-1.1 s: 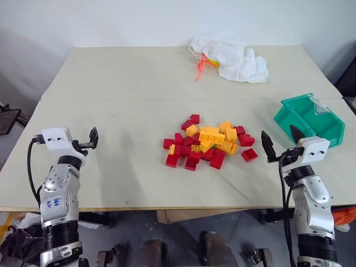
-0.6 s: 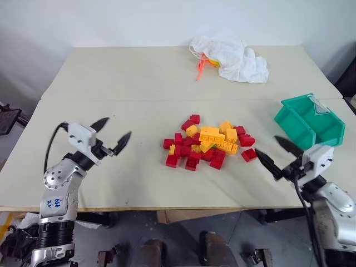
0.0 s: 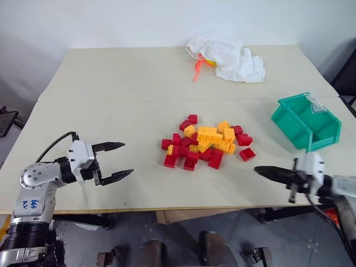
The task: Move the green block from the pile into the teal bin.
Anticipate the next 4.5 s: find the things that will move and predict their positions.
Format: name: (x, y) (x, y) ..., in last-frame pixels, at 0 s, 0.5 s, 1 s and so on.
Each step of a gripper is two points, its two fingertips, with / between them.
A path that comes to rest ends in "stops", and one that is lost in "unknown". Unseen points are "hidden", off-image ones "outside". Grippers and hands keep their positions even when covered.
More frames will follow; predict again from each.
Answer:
green block: (209, 145) (211, 145) (212, 145) (211, 145) (208, 145) (212, 145) (214, 144) (239, 132) (321, 108) (323, 132)
yellow stepped block: (207, 132) (209, 121) (210, 96) (211, 96) (207, 96) (212, 96) stops
long yellow brick: (210, 138) (209, 127) (213, 127) (214, 127) (211, 127) (215, 127) stops
left gripper: (125, 144)/(134, 170) (132, 143)/(143, 167) (136, 141)/(146, 165) (139, 142)/(149, 166) (140, 141)/(150, 164) (139, 141)/(150, 164) (139, 141)/(150, 164) (149, 135)/(161, 159) (171, 126)/(183, 151) (172, 125)/(184, 150)
right gripper: (254, 169)/(257, 167) (194, 136)/(196, 135) (210, 134)/(212, 132) (247, 149)/(250, 146) (256, 157)/(268, 136) (205, 149)/(217, 133) (202, 147)/(210, 135) (231, 131)/(238, 123) (320, 102)/(321, 95) (321, 113)/(323, 108)

